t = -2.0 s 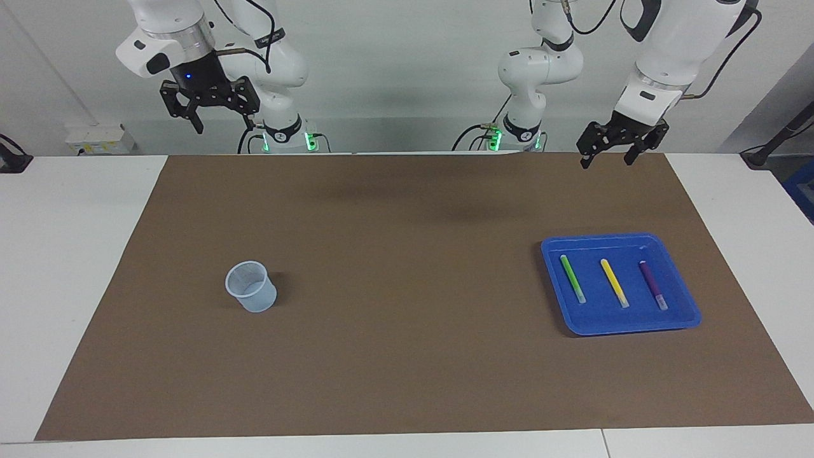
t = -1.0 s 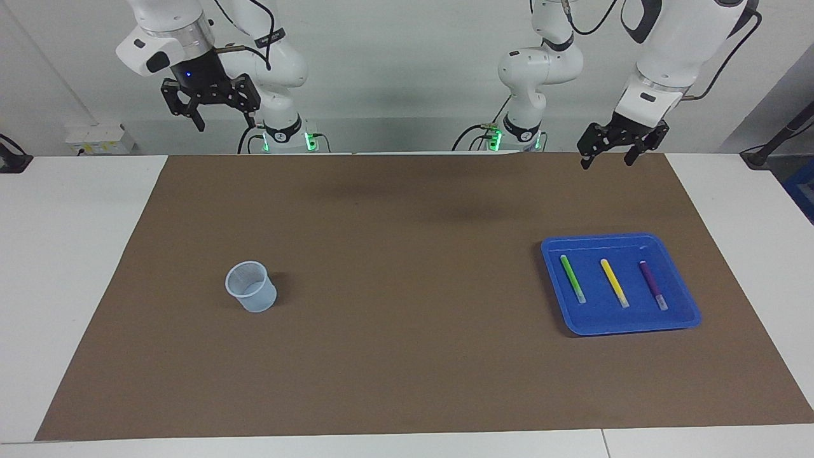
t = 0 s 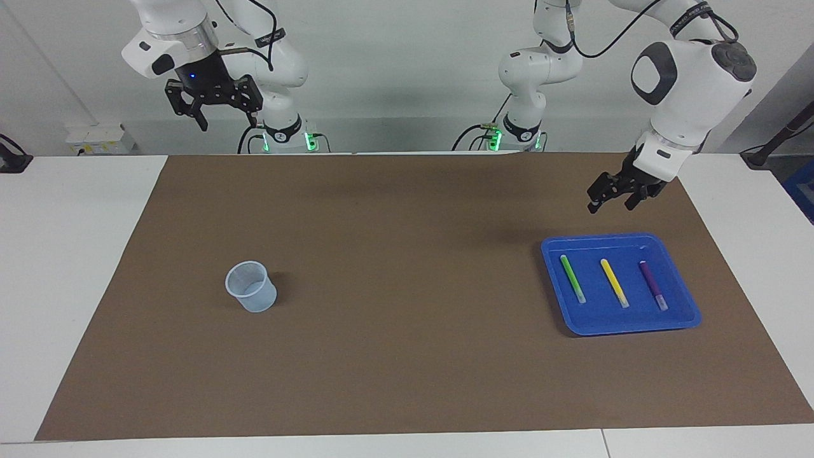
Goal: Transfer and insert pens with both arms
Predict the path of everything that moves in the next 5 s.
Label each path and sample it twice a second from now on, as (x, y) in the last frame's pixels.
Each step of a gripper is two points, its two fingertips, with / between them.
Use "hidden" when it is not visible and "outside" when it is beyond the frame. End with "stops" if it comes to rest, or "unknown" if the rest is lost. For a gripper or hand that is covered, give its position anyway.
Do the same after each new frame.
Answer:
green pen: (572, 279) (572, 279) (572, 279) (572, 279) (572, 279) (572, 279) (573, 279) (579, 280) (587, 278) (579, 264) (541, 247)
robot's left gripper: (594, 210)/(628, 207) (593, 236)/(626, 232) (588, 270)/(619, 265) (581, 279)/(609, 275) (573, 284)/(596, 280) (566, 288)/(585, 285) (572, 288)/(578, 287) (578, 289)/(584, 288) (588, 287)/(594, 287) (581, 273)/(586, 271) (543, 257)/(547, 253)
robot's right gripper: (207, 127)/(253, 125) (210, 127)/(255, 124) (209, 128)/(255, 123) (208, 128)/(254, 123) (208, 128)/(254, 123) (208, 128)/(254, 124) (210, 128)/(255, 124) (210, 128)/(256, 124) (211, 128)/(256, 124) (233, 133)/(275, 125) (273, 149)/(311, 141)

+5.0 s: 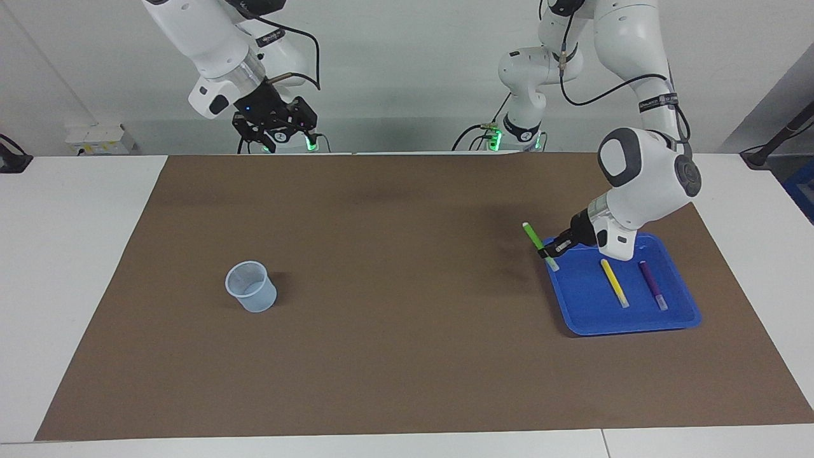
green pen: (541, 247) (484, 240) (463, 239) (436, 239) (421, 234) (408, 227) (406, 226) (406, 226) (406, 226) (405, 226) (389, 223)
robot's left gripper: (543, 257)/(546, 253) (487, 251)/(489, 246) (472, 253)/(473, 247) (441, 252)/(441, 246) (420, 244)/(420, 238) (411, 238)/(411, 233) (407, 237)/(408, 231) (407, 237)/(408, 231) (408, 237)/(408, 232) (402, 240)/(403, 227) (401, 238)/(405, 212)
robot's right gripper: (274, 149)/(312, 141) (316, 168)/(351, 159) (348, 184)/(382, 174) (381, 200)/(414, 190) (387, 211)/(419, 202) (390, 219)/(420, 210) (394, 222)/(413, 216) (395, 221)/(409, 218) (397, 222)/(403, 220) (396, 222)/(403, 220) (383, 218)/(390, 216)

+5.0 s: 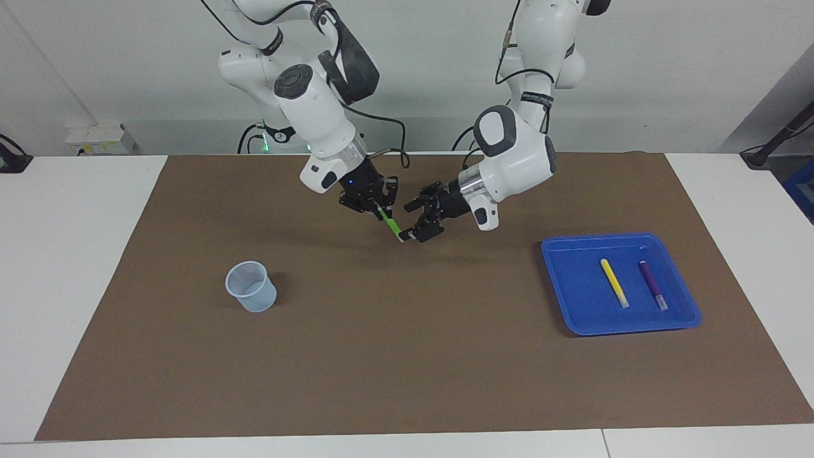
green pen: (389, 223) (328, 230) (262, 241) (233, 252) (235, 266) (240, 275) (246, 281) (256, 289) stops
robot's left gripper: (402, 238)/(405, 212) (432, 245)/(446, 224) (460, 236)/(481, 221) (509, 241)/(542, 236) (559, 249)/(597, 250) (590, 265)/(629, 267) (612, 286)/(648, 286) (617, 291)/(649, 288) (609, 289)/(636, 287) (610, 291)/(631, 289) (614, 290)/(623, 290)
robot's right gripper: (383, 218)/(389, 216) (325, 226)/(332, 224) (244, 234)/(252, 232) (217, 247)/(225, 244) (225, 260)/(232, 257) (231, 271)/(238, 268) (216, 270)/(249, 259) (203, 219)/(246, 211) (203, 187)/(248, 180) stops

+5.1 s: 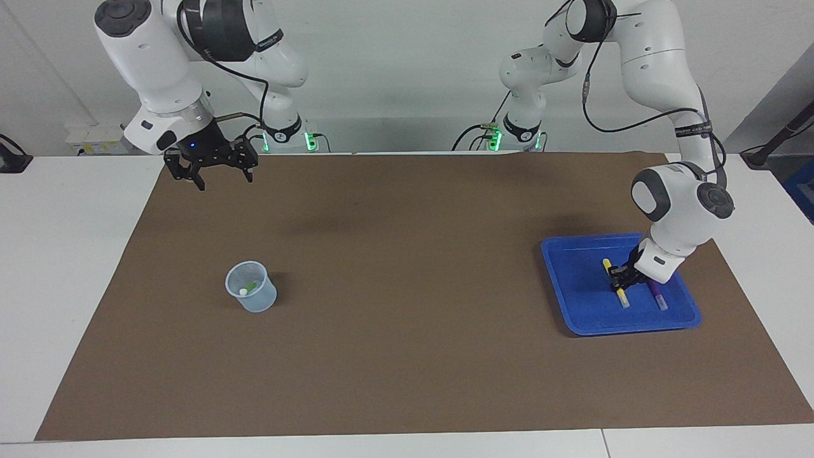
yellow pen: (616, 282) (615, 278) (593, 264) (545, 242) (503, 235) (457, 228) (426, 228) (407, 227) (401, 224) stops
robot's left gripper: (615, 290)/(621, 290) (616, 285)/(621, 285) (599, 270)/(604, 270) (545, 251)/(549, 249) (502, 244)/(505, 240) (459, 237)/(461, 232) (428, 237)/(428, 231) (407, 234)/(407, 228) (402, 232)/(403, 226) stops
robot's right gripper: (204, 187)/(249, 179) (205, 187)/(249, 180) (205, 187)/(249, 179) (206, 187)/(250, 179) (206, 187)/(250, 179) (231, 186)/(272, 177) (300, 188)/(337, 178) (349, 203)/(385, 196) (357, 204)/(392, 197) (364, 217)/(394, 212) (375, 216)/(397, 212)

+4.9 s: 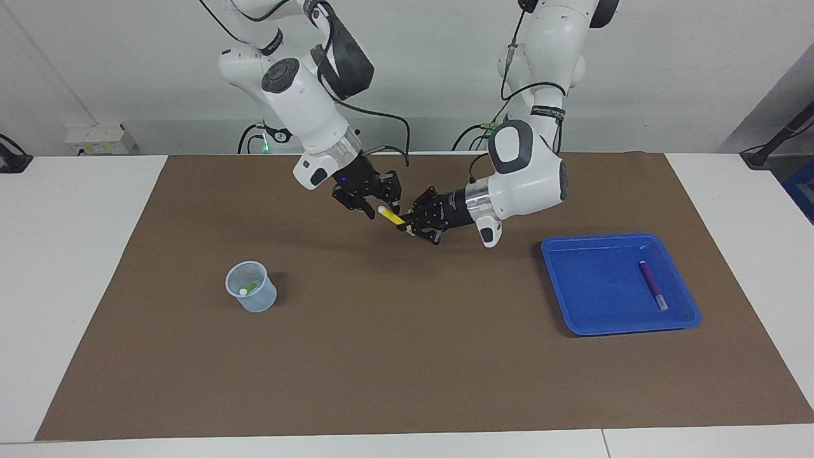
yellow pen: (398, 221) (396, 220) (394, 219) (394, 219) (392, 220) (350, 224) (272, 236) (244, 248) (243, 261) (251, 266) (258, 275)
robot's left gripper: (399, 229)/(399, 223) (398, 229)/(398, 222) (395, 227)/(396, 221) (396, 227)/(396, 221) (397, 233)/(398, 214) (404, 228)/(412, 198) (450, 232)/(467, 210) (497, 239)/(527, 228) (546, 253)/(581, 251) (593, 271)/(629, 269) (623, 290)/(660, 289)
robot's right gripper: (374, 217)/(397, 212) (376, 217)/(395, 213) (379, 217)/(393, 214) (383, 217)/(390, 215) (382, 217)/(389, 215) (348, 222)/(355, 220) (265, 238)/(273, 235) (228, 244)/(236, 241) (236, 258)/(245, 255) (243, 264)/(251, 261) (230, 262)/(262, 253)

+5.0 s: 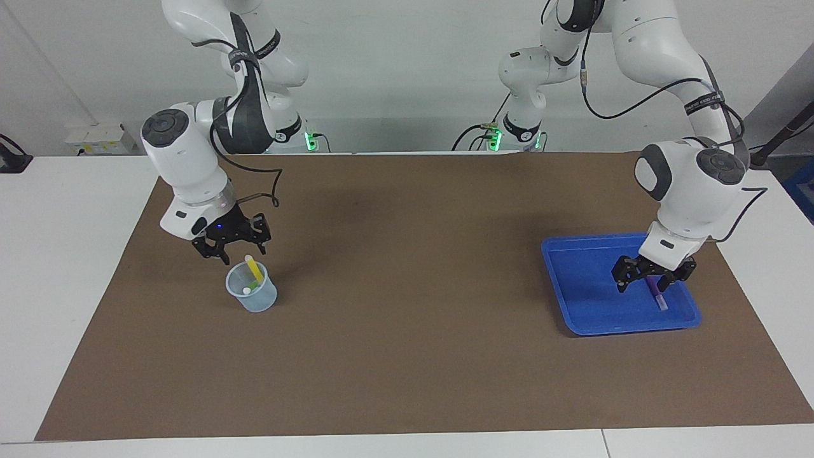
purple pen: (653, 285) (653, 285) (653, 285) (653, 285) (653, 285) (652, 285) (651, 286) (646, 285) (623, 280) (589, 256) (552, 247)
robot's left gripper: (623, 290)/(661, 289) (638, 301)/(675, 299) (649, 299)/(683, 297) (651, 296)/(682, 293) (649, 292)/(675, 290) (643, 289)/(666, 288) (648, 289)/(658, 288) (644, 288)/(649, 288) (619, 283)/(625, 283) (587, 260)/(590, 258) (550, 253)/(553, 250)
robot's right gripper: (229, 262)/(262, 252) (199, 222)/(244, 211) (190, 189)/(236, 179) (194, 189)/(239, 180) (194, 189)/(240, 180) (196, 189)/(241, 180) (196, 189)/(241, 180) (196, 189)/(242, 180) (196, 189)/(242, 180) (201, 189)/(245, 180) (223, 188)/(266, 178)

